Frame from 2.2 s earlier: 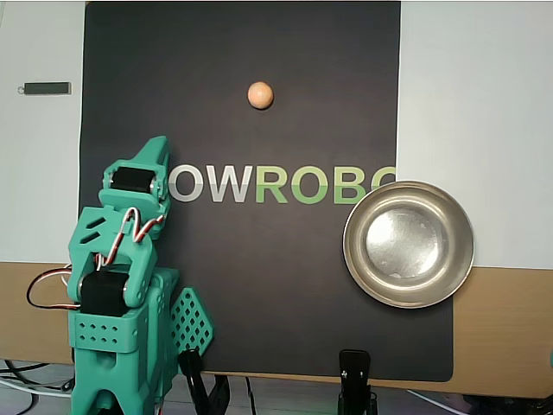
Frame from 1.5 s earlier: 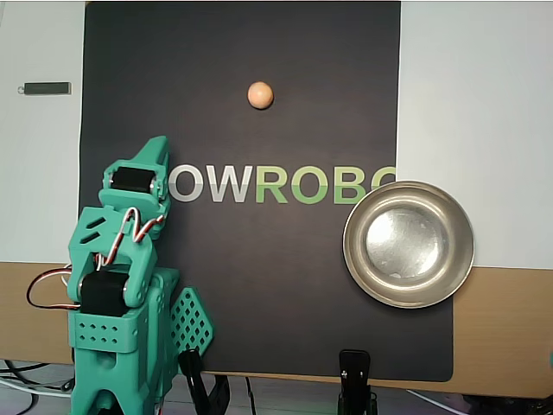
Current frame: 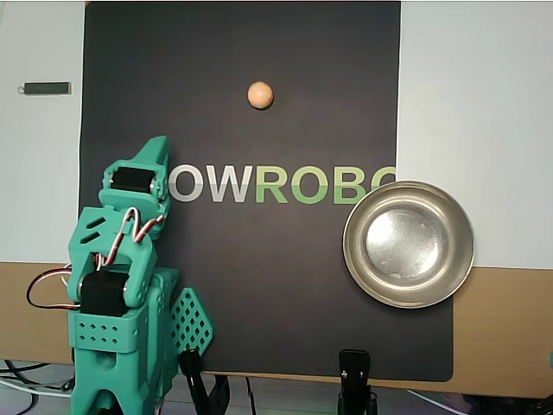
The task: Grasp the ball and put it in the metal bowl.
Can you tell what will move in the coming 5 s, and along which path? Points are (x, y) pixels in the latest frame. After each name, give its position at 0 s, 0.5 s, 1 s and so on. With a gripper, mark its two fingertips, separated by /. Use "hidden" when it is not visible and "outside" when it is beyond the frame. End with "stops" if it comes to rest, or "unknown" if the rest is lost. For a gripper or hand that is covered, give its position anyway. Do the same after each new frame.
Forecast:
teal gripper: (160, 137)/(162, 142) (160, 137)/(162, 142) (160, 137)/(162, 142) (160, 138)/(162, 142) (160, 138)/(162, 142) (160, 138)/(162, 142) (160, 139)/(161, 143) (156, 137)/(158, 142) (147, 131)/(148, 135) (143, 121)/(144, 127) (149, 107)/(149, 113)

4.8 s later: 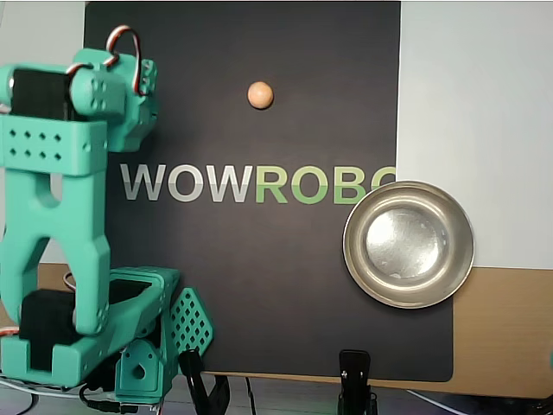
teal gripper: (145, 111)/(145, 117) (154, 102)/(154, 108) (154, 102)/(154, 108) (155, 102)/(155, 108) (164, 102)/(163, 108) (189, 100)/(187, 106) (208, 100)/(205, 106) (227, 99)/(224, 105) (246, 97)/(243, 103) (259, 96)/(256, 102) (269, 98)/(266, 104)

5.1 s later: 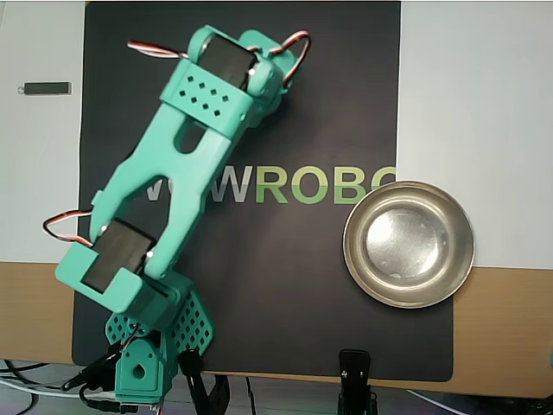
teal gripper: (271, 99)/(268, 105) (271, 101)/(268, 107) (267, 96)/(264, 102) (263, 95)/(260, 101) (261, 95)/(257, 101) (258, 87)/(253, 96) (261, 81)/(254, 96) (264, 75)/(254, 96) (267, 70)/(254, 96) (268, 67)/(254, 96) (269, 66)/(254, 96)

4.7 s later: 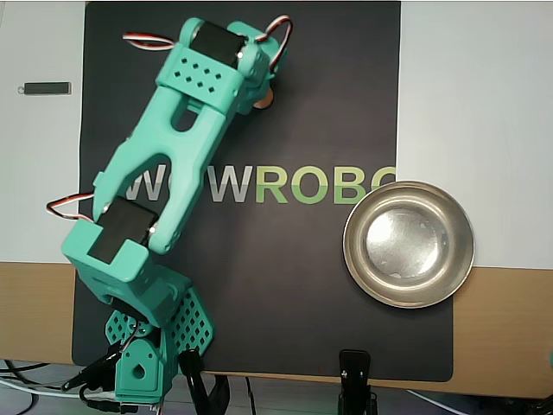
teal gripper: (269, 66)/(254, 96) (269, 66)/(254, 96) (268, 67)/(253, 98) (265, 73)/(251, 104) (265, 73)/(251, 104) (265, 73)/(251, 104) (265, 74)/(251, 105) (265, 76)/(251, 106) (265, 79)/(252, 107) (265, 83)/(252, 107) (264, 85)/(252, 107)

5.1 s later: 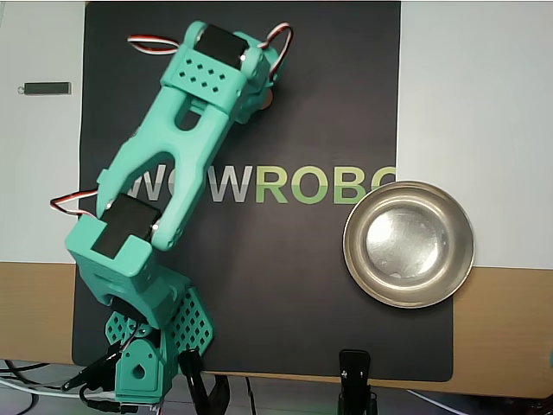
orange ball: (259, 97) (259, 97) (259, 97) (259, 97) (260, 94) (262, 88) (258, 84) (258, 81) hidden hidden hidden
teal gripper: (264, 86)/(252, 107) (264, 86)/(252, 107) (264, 86)/(252, 107) (264, 86)/(252, 107) (264, 82)/(253, 104) (266, 77)/(255, 100) (263, 72)/(251, 95) (263, 69)/(251, 93) (278, 84)/(264, 107) (302, 111)/(285, 131) (325, 137)/(306, 155)

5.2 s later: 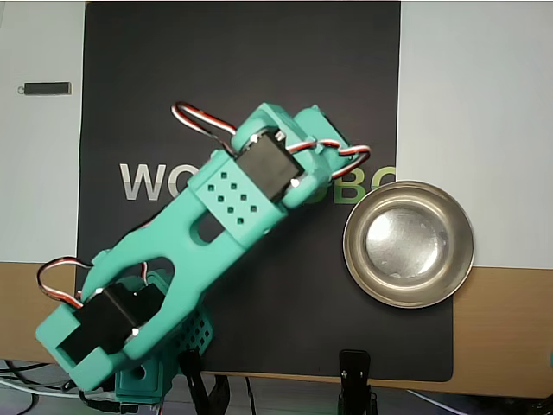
teal gripper: (334, 148)/(314, 165) (368, 191)/(345, 204) (389, 222)/(364, 232) (408, 227)/(384, 235) (414, 234)/(390, 241) (414, 234)/(390, 241) (415, 233)/(390, 240) (418, 232)/(390, 240) stops

